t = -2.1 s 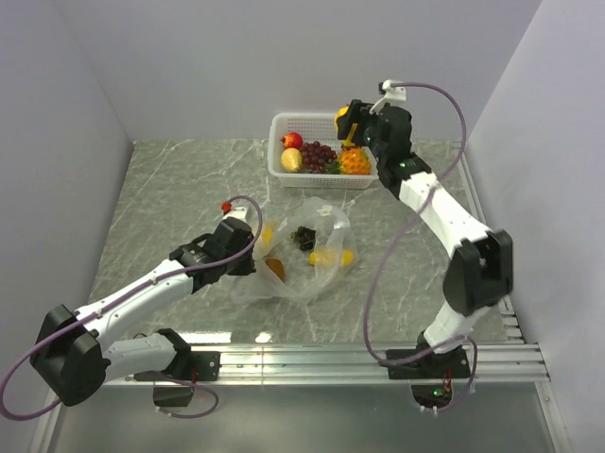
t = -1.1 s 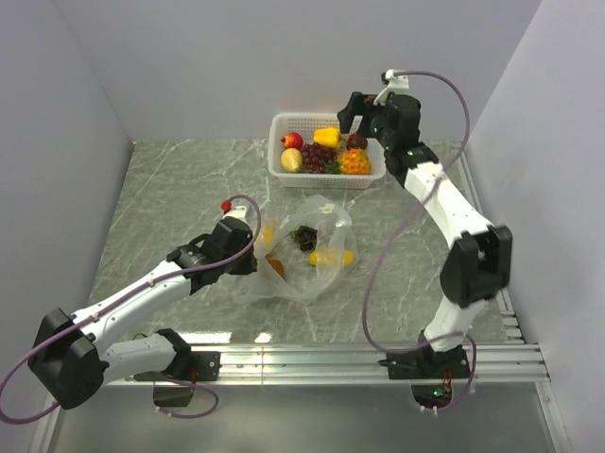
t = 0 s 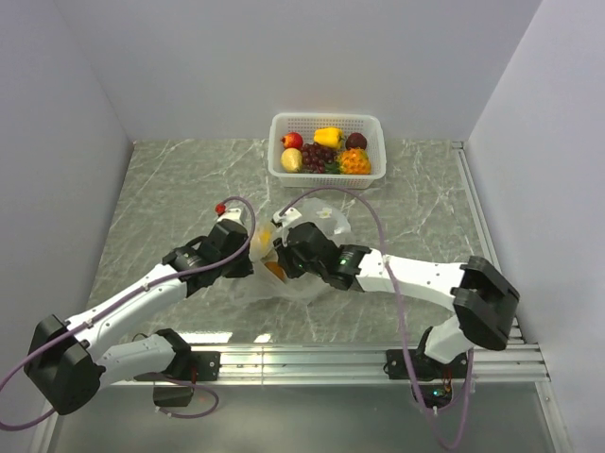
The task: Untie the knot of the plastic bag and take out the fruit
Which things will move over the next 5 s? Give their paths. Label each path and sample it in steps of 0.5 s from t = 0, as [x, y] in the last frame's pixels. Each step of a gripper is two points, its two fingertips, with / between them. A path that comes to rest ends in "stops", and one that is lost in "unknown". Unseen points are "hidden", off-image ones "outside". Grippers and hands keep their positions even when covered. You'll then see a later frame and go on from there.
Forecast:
brown kiwi: [274, 269] [274, 273] hidden hidden [297, 213] [337, 130] [328, 149] stops
robot's right gripper: [279, 262]/[284, 259] [263, 271]/[283, 261] [265, 278]/[281, 271] [276, 259]/[293, 248] [275, 230]/[289, 213] [337, 117]/[356, 118] [309, 139]/[332, 140] [297, 143]/[318, 134] [286, 243]/[292, 235] [305, 265]/[317, 249] [317, 270]/[329, 254]

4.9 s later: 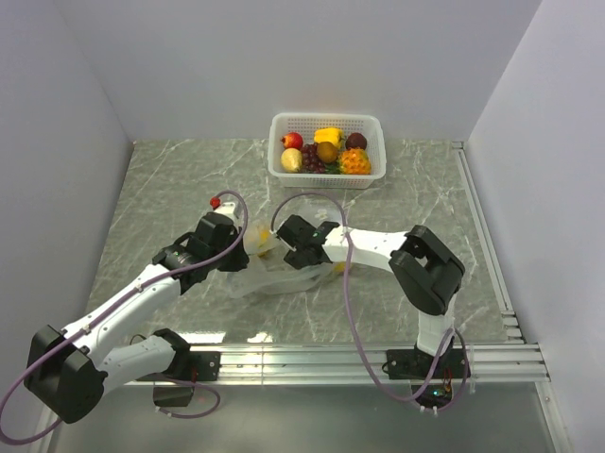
translucent plastic bag: [288, 249] [291, 251] [294, 253] [295, 253] [294, 252] [302, 235] [307, 240] [284, 256] [278, 256] [278, 252] [278, 251]
long yellow fruit: [330, 262] [310, 257] [306, 208] [321, 133] [320, 151] [312, 155] stops
yellow lemon: [261, 243] [262, 244] [263, 244] [263, 244] [263, 244] [269, 242] [272, 239] [253, 244] [249, 247] stops
robot's left gripper: [247, 259]/[247, 259] [248, 260]/[248, 260] [248, 260]/[248, 260] [248, 260]/[248, 260] [247, 259]/[247, 259] [250, 235]/[250, 235] [267, 251]/[267, 251] [246, 272]/[246, 272] [241, 267]/[241, 267] [234, 267]/[234, 267] [239, 258]/[239, 258]
robot's right gripper: [317, 271]/[330, 253] [306, 268]/[315, 256] [266, 241]/[274, 229] [310, 120]/[325, 116] [313, 137]/[332, 139] [326, 124]/[353, 125] [339, 169]/[364, 161] [272, 257]/[284, 244] [252, 267]/[264, 249] [258, 266]/[265, 258] [239, 265]/[257, 252]

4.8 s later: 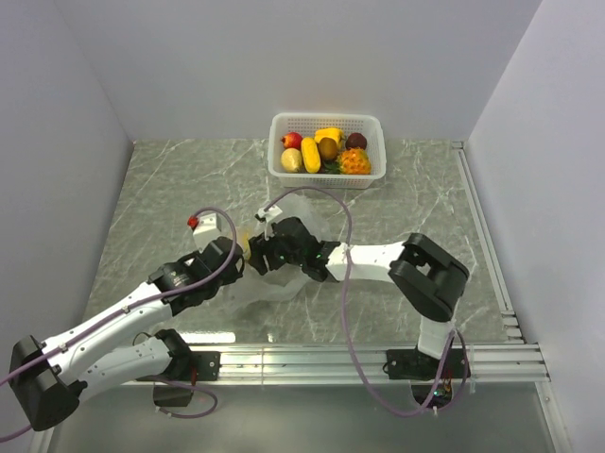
translucent plastic bag: [278, 251] [279, 250] [279, 247] [281, 243] [295, 253] [291, 259] [287, 261] [282, 267] [279, 263] stops
yellow lemon: [250, 250] hidden hidden hidden hidden [277, 265] [273, 263] [271, 271] [267, 279] [258, 276] [276, 229]
robot's left gripper: [233, 265]/[233, 265] [247, 255]/[247, 255] [249, 258]/[249, 258] [262, 241]/[262, 241] [273, 266]/[273, 266] [264, 275]/[264, 275] [260, 280]/[260, 280] [250, 282]/[250, 282] [235, 270]/[235, 270] stops
robot's right gripper: [248, 263]/[264, 251] [233, 266]/[251, 255] [241, 264]/[241, 264] [242, 268]/[258, 259] [254, 273]/[273, 267] [255, 267]/[277, 264] [243, 263]/[264, 261] [250, 269]/[269, 260] [260, 285]/[274, 269] [248, 284]/[257, 268] [258, 258]/[265, 238]

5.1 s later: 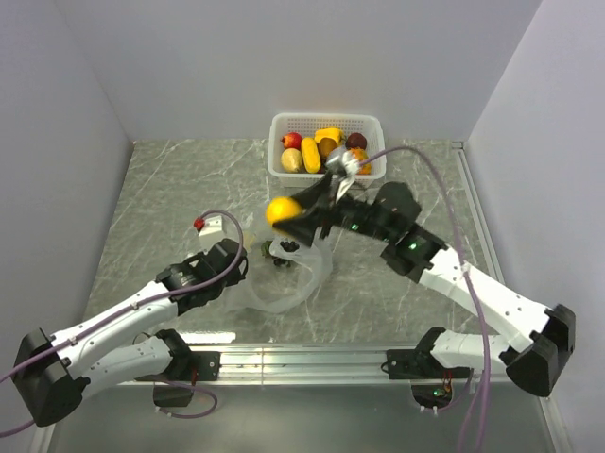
yellow lemon: [284, 213] [344, 131] [350, 133] [351, 136] [351, 136] [351, 136] [351, 136] [351, 136] [351, 136] hidden hidden
black grapes with green leaf: [280, 252] [282, 252] [283, 252] [284, 252] [284, 252] [285, 252] [285, 252] [283, 260] [292, 205] [333, 125] [324, 134]
robot's right gripper: [273, 222]/[283, 202] [331, 130]/[351, 130] [338, 117]/[361, 121] [291, 169]/[308, 156] [261, 270]/[267, 256] [285, 260]/[297, 244] [291, 256]/[291, 256] [282, 264]/[282, 264] [273, 249]/[273, 249] [328, 106]/[328, 106] [319, 131]/[337, 128]

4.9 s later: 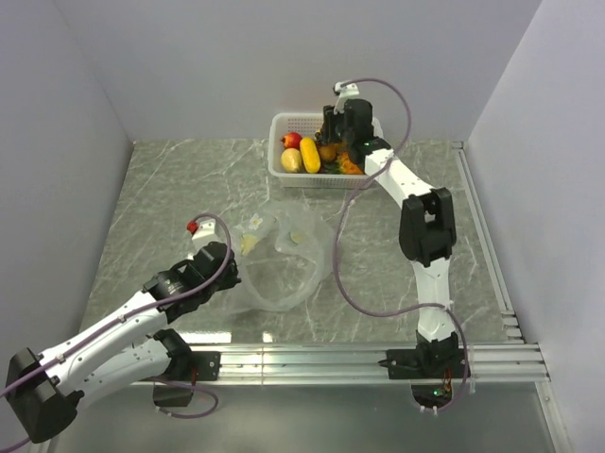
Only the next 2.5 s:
translucent plastic bag: [282, 258] [274, 254] [233, 228] [177, 212] [164, 212] [164, 212]
long yellow fruit: [310, 155] [293, 161] stops
black grapes with green leaf: [326, 135] [315, 128] stops
robot's left gripper: [236, 270]/[236, 270] [231, 269]/[231, 269] [189, 249]/[189, 249] [144, 246]/[174, 224] [72, 255]/[107, 234] [59, 270]/[92, 250]
robot's right gripper: [322, 126]/[333, 124] [337, 124]/[364, 121] [396, 170]/[429, 171] [436, 215]/[471, 221] [465, 238]/[500, 246] [460, 237]/[496, 244]

